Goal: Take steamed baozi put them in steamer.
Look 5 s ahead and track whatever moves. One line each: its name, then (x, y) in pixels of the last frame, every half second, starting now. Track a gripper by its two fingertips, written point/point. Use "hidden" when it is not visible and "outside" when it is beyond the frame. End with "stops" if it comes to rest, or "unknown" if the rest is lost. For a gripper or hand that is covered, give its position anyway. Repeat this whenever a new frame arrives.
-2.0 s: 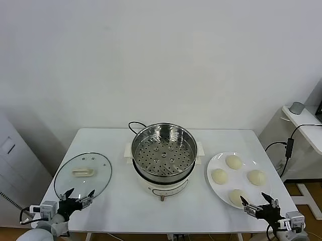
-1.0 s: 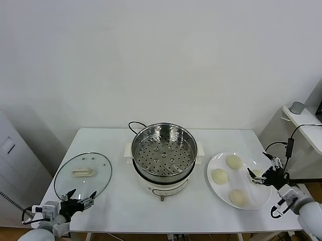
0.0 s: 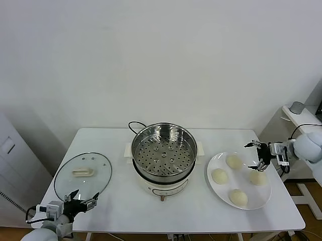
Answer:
white baozi: (234, 162) (234, 162) (234, 162) (234, 161) (232, 156) (222, 144) (200, 137) (179, 129) (167, 132) (164, 139) (164, 141)
robot's right gripper: (244, 146)/(247, 164) (235, 147)/(241, 164) (231, 152)/(237, 168) (232, 156)/(235, 167) (232, 150)/(236, 160) (212, 124)/(218, 133) (178, 114)/(187, 121) (165, 122)/(175, 126) (159, 134)/(170, 136) (158, 140)/(169, 142) (155, 137)/(172, 141)

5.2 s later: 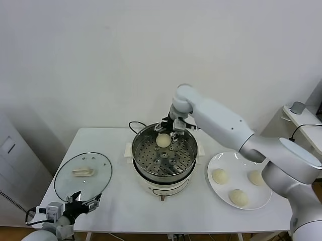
white baozi: (220, 176) (220, 176) (220, 176) (220, 176) (220, 176) (220, 176) (220, 176) (220, 174) (223, 161) (211, 138) (180, 132)
robot's right gripper: (157, 132)/(174, 137) (174, 124)/(192, 132) (203, 126)/(216, 141) (217, 144)/(227, 160) (216, 158)/(225, 174) (214, 165)/(223, 181) (216, 169)/(223, 183) (219, 172)/(223, 180) (222, 153)/(226, 161) (205, 129)/(208, 138) (173, 129)/(174, 139)

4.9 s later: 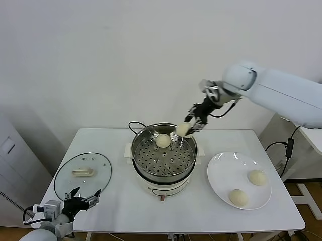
white baozi: (184, 130) (161, 141) (152, 149) (149, 153) stops
white baozi: (239, 198) (239, 198) (239, 198) (239, 198) (239, 198) (239, 198) (239, 198) (239, 198) (239, 198) (239, 198) (239, 191)
robot's right gripper: (178, 127)/(179, 137) (159, 139)/(159, 148) (151, 147)/(150, 156) (151, 144)/(150, 159) (169, 128)/(171, 145) (214, 137)/(221, 155) (233, 160)/(243, 179) (236, 176)/(247, 195) (235, 183)/(245, 202) (234, 190)/(241, 203) (238, 190)/(243, 200)

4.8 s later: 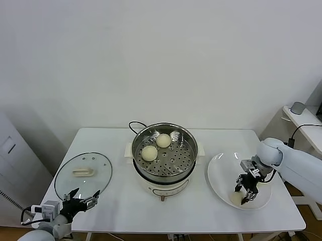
white baozi: (238, 198) (241, 180) (216, 138) (185, 144) (167, 156) (166, 167) (164, 169) stops
robot's right gripper: (236, 194)/(241, 203) (236, 167)/(241, 176) (205, 132)/(212, 140) (167, 137)/(177, 142) (160, 158)/(171, 159) (158, 169)/(170, 169) (156, 165)/(176, 165) (179, 132)/(198, 137) (223, 129)/(239, 143) (245, 149)/(258, 164) (252, 162)/(264, 178)

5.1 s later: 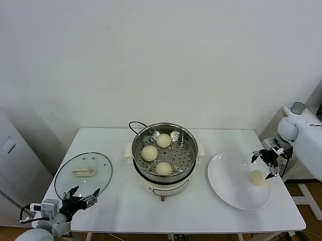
white baozi: (257, 177) (257, 177) (253, 166) (249, 153) (224, 137) (196, 135) (188, 140) (186, 145) (183, 151) stops
robot's left gripper: (80, 187)/(99, 188) (80, 187)/(100, 189) (81, 187)/(101, 189) (81, 187)/(101, 189) (81, 187)/(101, 188) (81, 187)/(101, 188) (82, 187)/(102, 188) (81, 188)/(101, 189) (80, 189)/(101, 190) (79, 186)/(100, 187) (78, 181)/(98, 182)
robot's right gripper: (252, 164)/(264, 180) (253, 171)/(262, 186) (257, 174)/(261, 182) (248, 150)/(252, 158) (219, 133)/(222, 140) (192, 133)/(193, 141) (184, 142)/(184, 150) (182, 147)/(182, 156) (181, 141)/(180, 157) (181, 123)/(176, 138) (198, 104)/(187, 115)

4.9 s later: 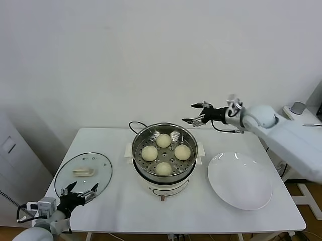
glass lid with cream handle: (83, 178) (83, 178) (83, 178) (83, 178) (83, 178) (83, 178) (83, 178) (80, 175) (75, 165) (83, 147) (105, 141)
robot's left gripper: (78, 182)/(98, 183) (76, 179)/(96, 180) (69, 175)/(89, 181) (67, 168)/(82, 180) (76, 163)/(83, 176) (82, 162)/(85, 173) (83, 156)/(85, 167) (83, 160)/(83, 164) (73, 149)/(73, 150) (80, 129)/(80, 130) (103, 123)/(104, 124)
robot's right gripper: (193, 106)/(183, 118) (216, 107)/(201, 115) (236, 129)/(220, 133) (243, 148)/(226, 149) (245, 156)/(228, 157) (246, 162)/(228, 164) (246, 163)/(229, 165) (245, 163)/(227, 165) (245, 160)/(228, 162) (247, 158)/(229, 160) (249, 156)/(231, 158)

